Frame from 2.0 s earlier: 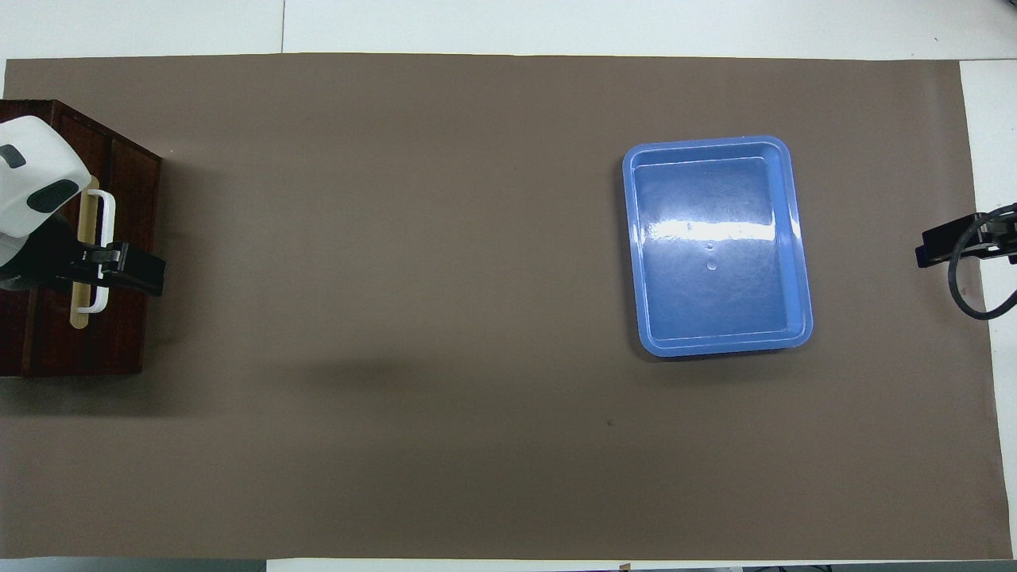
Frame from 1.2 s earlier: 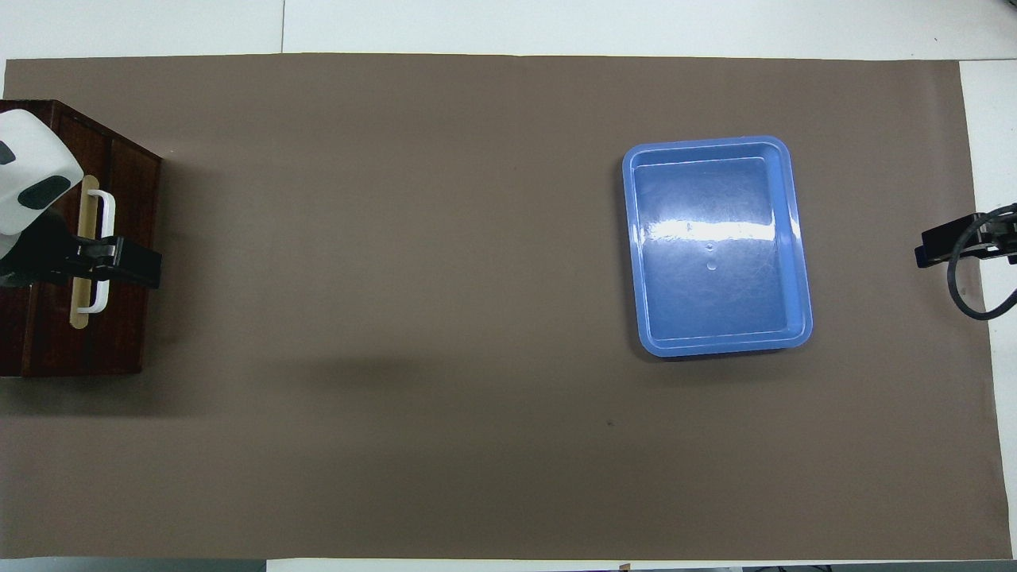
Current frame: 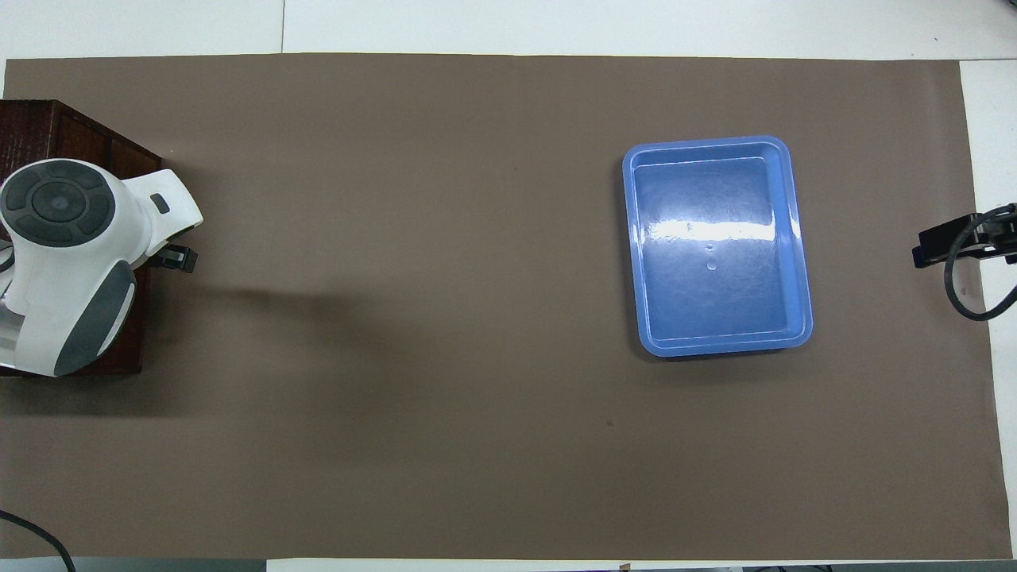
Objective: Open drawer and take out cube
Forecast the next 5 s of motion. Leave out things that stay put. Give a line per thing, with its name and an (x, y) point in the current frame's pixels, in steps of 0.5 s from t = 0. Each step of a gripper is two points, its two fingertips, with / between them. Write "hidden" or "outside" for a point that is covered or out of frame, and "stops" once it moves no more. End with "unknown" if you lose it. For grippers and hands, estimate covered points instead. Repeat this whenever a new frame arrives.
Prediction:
wooden drawer with white handle: (51, 243) (51, 243) (72, 242) (108, 241) (119, 241) stops
robot's left gripper: (169, 259)/(94, 241) (159, 259)/(86, 243) (203, 247)/(134, 235) (276, 241)/(210, 233) (281, 240)/(215, 234) (262, 204)/(189, 212) (89, 176)/(29, 233) (78, 223)/(67, 291) (86, 246)/(89, 311) (84, 250)/(92, 314) (95, 263)/(100, 301)
robot's right gripper: (1007, 253)/(921, 257) (1007, 253)/(921, 257) (1007, 253)/(921, 257) (1007, 253)/(921, 257) (1007, 253)/(921, 257) (1007, 253)/(921, 257) (1007, 253)/(921, 257) (1007, 253)/(921, 257) (1014, 255)/(927, 259) outside/(944, 262) outside/(942, 270)

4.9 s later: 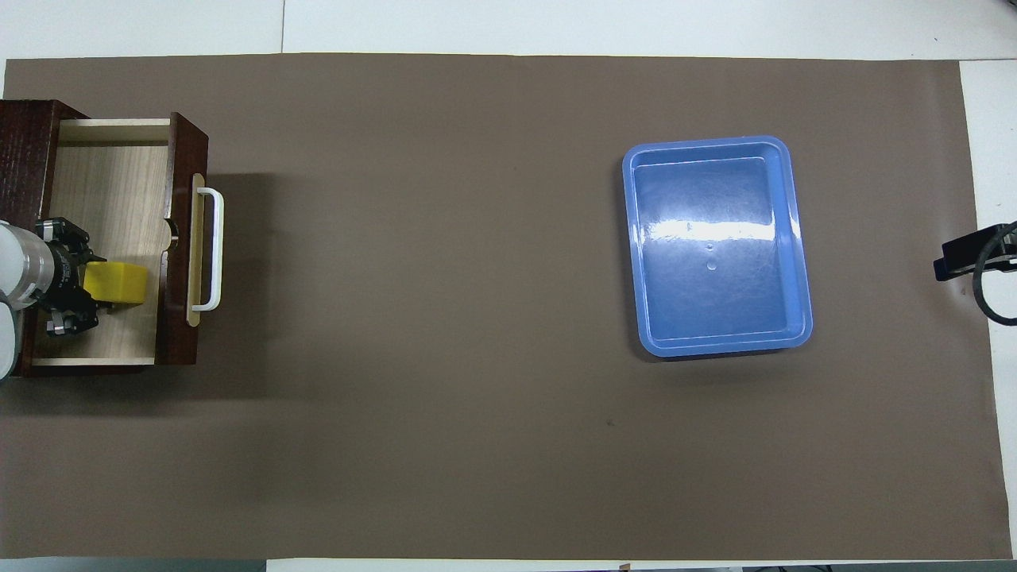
yellow cube: (116, 283) (90, 261) (152, 258) (243, 273) (400, 300) (440, 297) (443, 296) stops
robot's left gripper: (96, 262)/(101, 302) (68, 241)/(73, 282) (153, 236)/(149, 280) (284, 268)/(292, 309) (400, 288)/(416, 325) (418, 285)/(435, 321) stops
robot's right gripper: outside/(943, 270) (974, 285)/(889, 265) (870, 313)/(800, 269) (737, 315)/(690, 255) (614, 308)/(589, 242) (557, 323)/(539, 258) (529, 348)/(506, 288) (498, 328)/(479, 266) (467, 331)/(448, 267) (464, 333)/(446, 270) (459, 335)/(443, 275)

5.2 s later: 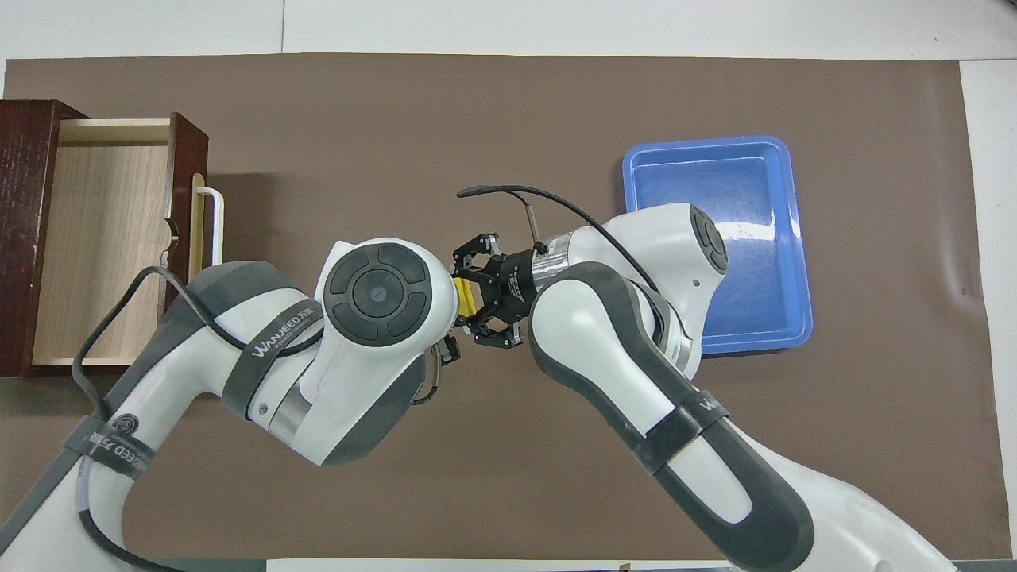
wooden drawer with white handle: (121, 241) (121, 241) (121, 241) (121, 241) (118, 241) (85, 240) (56, 241) stops
yellow cube: (451, 299) (451, 297) (460, 281) (577, 222) (670, 211) (700, 233) (710, 252) stops
robot's left gripper: (424, 287)/(441, 322) (423, 284)/(440, 322) (374, 243)/(394, 309) (256, 234)/(262, 297) (190, 216)/(189, 280) (125, 211)/(123, 275) (83, 209)/(83, 274) (81, 209)/(78, 274) (127, 197)/(102, 265) (166, 245)/(91, 281) (164, 271)/(82, 283)
robot's right gripper: (453, 322)/(443, 283) (452, 320)/(442, 283) (460, 304)/(451, 266) (597, 232)/(597, 194) (670, 235)/(670, 201) (692, 258)/(691, 225) (702, 274)/(700, 242) (704, 282)/(700, 236) (706, 285)/(701, 230) (739, 281)/(723, 220) (833, 270)/(786, 218)

